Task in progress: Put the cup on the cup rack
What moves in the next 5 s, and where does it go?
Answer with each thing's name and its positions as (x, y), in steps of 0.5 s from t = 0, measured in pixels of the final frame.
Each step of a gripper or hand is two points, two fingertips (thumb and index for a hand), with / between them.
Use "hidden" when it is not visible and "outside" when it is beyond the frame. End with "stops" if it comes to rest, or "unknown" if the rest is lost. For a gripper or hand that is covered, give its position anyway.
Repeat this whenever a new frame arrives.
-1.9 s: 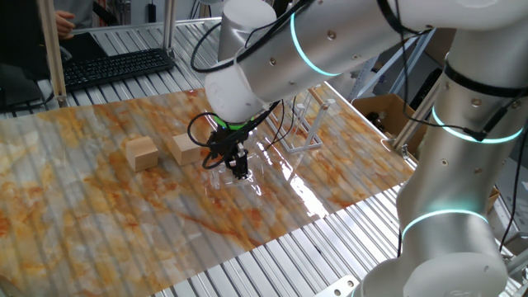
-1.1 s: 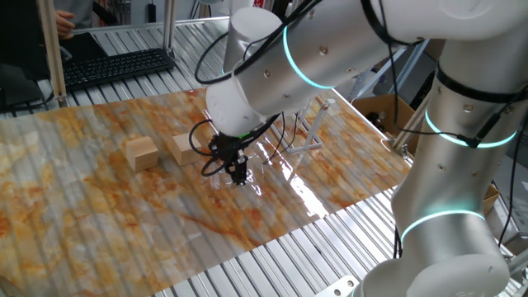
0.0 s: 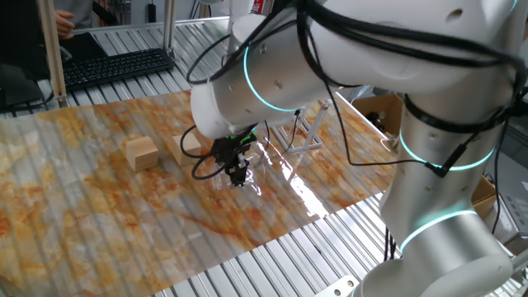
clear glass cup with handle: (232, 175) (232, 175) (232, 175) (232, 175) (228, 161) (228, 147) (233, 145) (230, 141) (234, 141) (242, 144) (239, 140)
gripper: (216, 161)/(233, 185) (216, 161)/(233, 186) (216, 161)/(233, 186) (216, 161)/(233, 186) (214, 152)/(229, 171) (222, 139)/(243, 155) (219, 134)/(243, 147) (223, 132)/(248, 144) (220, 130)/(247, 141) (226, 133)/(254, 140) (224, 132)/(254, 136)

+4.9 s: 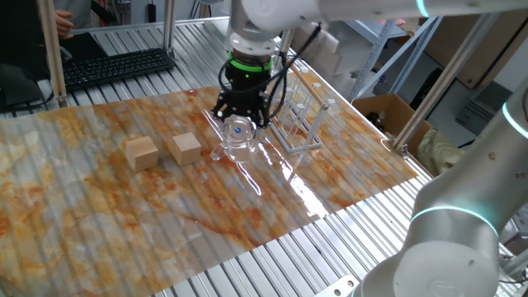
clear glass cup with handle: (238, 140) (240, 140) (243, 140) (253, 141) stops
gripper: (222, 131)/(252, 135) (223, 132)/(253, 134) (226, 133)/(255, 133) (238, 136)/(267, 135) stops

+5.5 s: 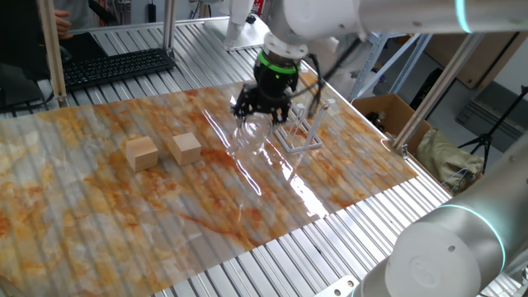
clear glass cup with handle: (250, 134) (254, 115) (258, 101) (265, 92) (272, 87) stops
gripper: (239, 126)/(267, 131) (241, 108)/(268, 114) (245, 94)/(271, 101) (252, 84)/(277, 94) (261, 77)/(285, 87) (263, 75)/(286, 84) stops

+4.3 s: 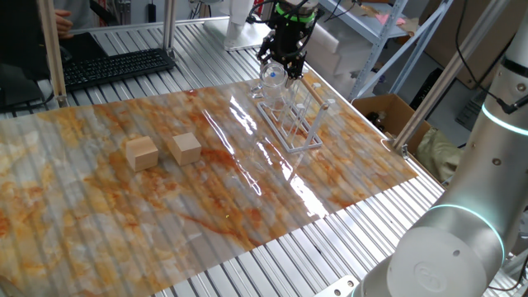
clear glass cup with handle: (272, 86) (272, 86) (272, 85) (275, 82) (279, 76) (282, 73) (282, 71) (283, 72) (283, 76) (282, 78) (281, 82)
gripper: (264, 74)/(285, 86) (264, 73)/(285, 86) (264, 74)/(286, 85) (262, 67)/(284, 78) (270, 65)/(292, 76) (275, 62)/(295, 75) (276, 61)/(294, 74) (276, 63)/(294, 77) (276, 66)/(293, 81) (275, 68)/(292, 82) (276, 71)/(292, 86)

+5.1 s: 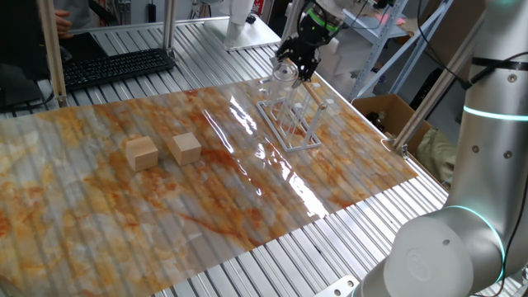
clear glass cup with handle: (281, 83) (281, 86) (282, 89) (282, 91) (282, 92) (282, 92) (282, 95) stops
human hand: (69, 14)/(71, 24) (69, 14)/(71, 24) (69, 14)/(71, 24) (69, 14)/(71, 24) (69, 14)/(71, 24) (69, 14)/(71, 24) (69, 14)/(71, 24) (70, 14)/(72, 25) (70, 14)/(72, 25) (74, 16)/(76, 25) (92, 24)/(97, 29)
gripper: (275, 73)/(291, 89) (276, 77)/(292, 92) (276, 79)/(293, 94) (277, 81)/(293, 96) (277, 81)/(293, 97) (276, 82)/(292, 97) (274, 78)/(295, 97) (270, 76)/(295, 95) (267, 78)/(295, 92) (262, 89)/(286, 94) (259, 99)/(268, 98)

